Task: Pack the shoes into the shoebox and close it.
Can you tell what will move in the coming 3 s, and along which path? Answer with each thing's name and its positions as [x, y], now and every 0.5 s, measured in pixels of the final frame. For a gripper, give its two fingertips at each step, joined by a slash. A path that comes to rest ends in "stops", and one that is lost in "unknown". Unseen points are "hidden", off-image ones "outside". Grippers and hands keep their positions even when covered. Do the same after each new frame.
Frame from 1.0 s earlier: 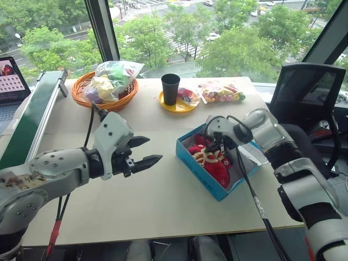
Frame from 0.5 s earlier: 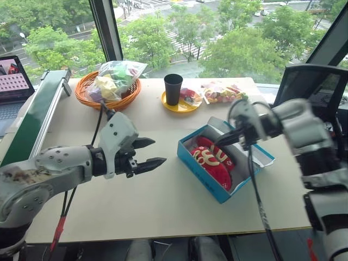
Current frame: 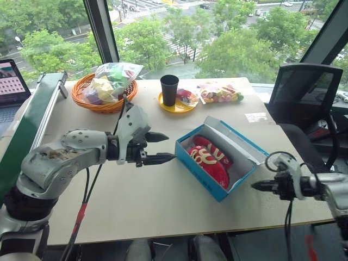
blue shoebox with hinged lid: [219, 158] [218, 156] [223, 149] [226, 142] [214, 157] stops
left gripper: [176, 156]/[169, 138] [175, 155]/[167, 136] [174, 154]/[166, 136] [170, 156]/[161, 138] [170, 157]/[161, 139] [167, 159]/[156, 143] [158, 156]/[145, 141]
right gripper: [251, 186]/[253, 184] [249, 171]/[251, 169] [253, 152]/[256, 148] [265, 135]/[267, 132] [214, 144]/[217, 142] [212, 143]/[216, 136] [215, 133]/[225, 120]

